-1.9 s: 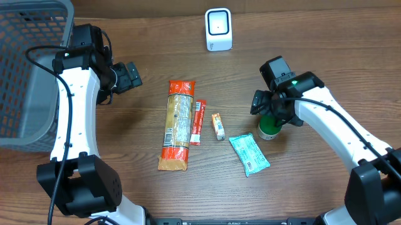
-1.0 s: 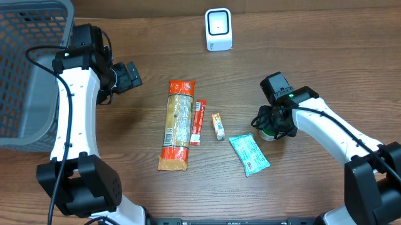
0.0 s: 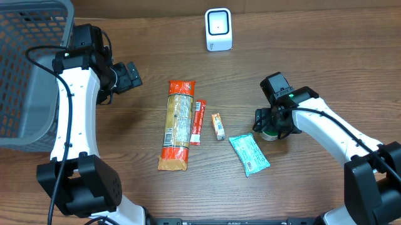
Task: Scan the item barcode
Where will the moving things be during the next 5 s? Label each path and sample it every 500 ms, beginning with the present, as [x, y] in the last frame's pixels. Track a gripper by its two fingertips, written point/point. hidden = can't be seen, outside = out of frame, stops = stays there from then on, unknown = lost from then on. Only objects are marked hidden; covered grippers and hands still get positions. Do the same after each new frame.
white jar with green lid: [270, 128] [271, 129] [271, 129] [271, 129] [269, 130] [264, 133] [260, 136] [256, 137] [253, 139] [251, 138] [250, 136]
robot's right gripper: [261, 127]/[285, 127] [261, 130]/[285, 130] [260, 129]/[282, 130] [260, 130]/[282, 130] [260, 129]/[280, 129] [260, 135]/[280, 136] [253, 129]/[267, 141] [243, 132]/[254, 150] [242, 131]/[252, 151] stops

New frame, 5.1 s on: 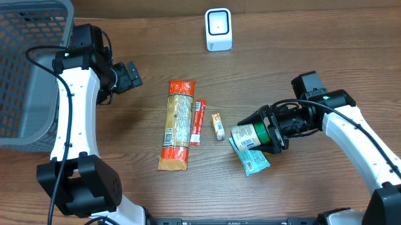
white jar with green lid: [250, 136] [270, 127] [290, 118] [293, 109] [293, 65] [252, 37] [221, 19] [217, 8] [221, 4] stops
robot's right gripper: [240, 128]/[249, 148] [257, 121]/[270, 137] [284, 111]/[301, 122] [282, 102]/[303, 109] [280, 66]/[304, 68] [239, 39]/[260, 37] [211, 18]/[229, 13] [210, 5]/[228, 2] [213, 8]/[229, 11] stops

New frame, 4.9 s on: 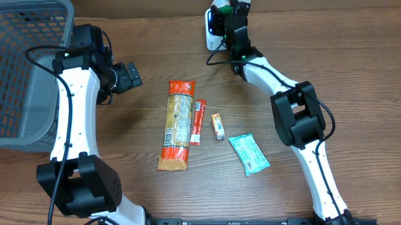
white jar with green lid: [223, 6] [230, 4] [272, 13] [331, 67] [344, 93] [341, 104] stops
teal packet: [249, 154] [249, 154] [249, 154] [249, 154] [249, 154] [249, 154] [249, 154] [249, 154] [249, 154] [250, 152] [256, 146]
robot's right gripper: [216, 8]/[232, 11] [215, 3]/[231, 6] [274, 0]/[294, 6] [327, 67]/[347, 75] [334, 91]/[353, 99] [325, 99]/[353, 112] [325, 78]/[356, 91] [299, 98]/[302, 99] [288, 112]/[293, 113] [253, 148]/[267, 146] [261, 145]/[261, 144]

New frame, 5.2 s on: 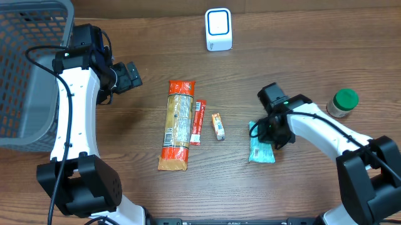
teal packet: [261, 142] [266, 137] [267, 135] [267, 135] [266, 136] [266, 136] [265, 138] stops
robot's right gripper: [269, 140]/[269, 140] [277, 133]/[290, 135] [273, 121]/[290, 124] [270, 124]/[286, 126] [272, 122]/[287, 125] [276, 122]/[291, 125] [275, 127]/[289, 130] [273, 124]/[290, 128] [272, 125]/[289, 129] [276, 128]/[285, 130] [280, 130]/[288, 132]

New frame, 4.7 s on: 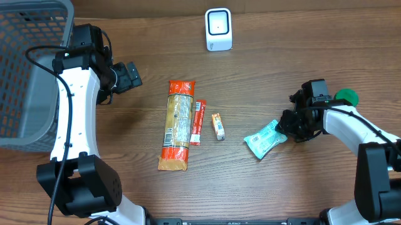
teal packet: [266, 139] [266, 140] [266, 141] [266, 139] [265, 136] [264, 133] [259, 129] [251, 119] [244, 103] [247, 58] [240, 51]
robot's right gripper: [278, 130]/[283, 131] [279, 131]/[292, 135] [277, 135]/[292, 139] [276, 137]/[290, 142] [279, 137]/[282, 138] [278, 131]/[279, 131] [273, 125]/[273, 125] [268, 112]/[268, 112] [259, 98]/[260, 98] [263, 52]/[263, 52] [251, 44]/[251, 44]

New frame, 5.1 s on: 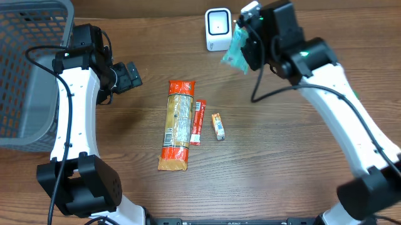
teal packet: [238, 49] [214, 7] [217, 5] [217, 5] [213, 13] [217, 15] [215, 19] [213, 24] [212, 27] [210, 24] [222, 22]
robot's right gripper: [249, 40]/[250, 40] [224, 7]/[224, 7] [220, 1]/[220, 0] outside [220, 12]/[220, 12] [222, 18]/[223, 17] [216, 25]/[216, 24] [215, 28]/[215, 28] [211, 36]/[211, 36] [211, 33]/[212, 33] [232, 22]/[232, 22]

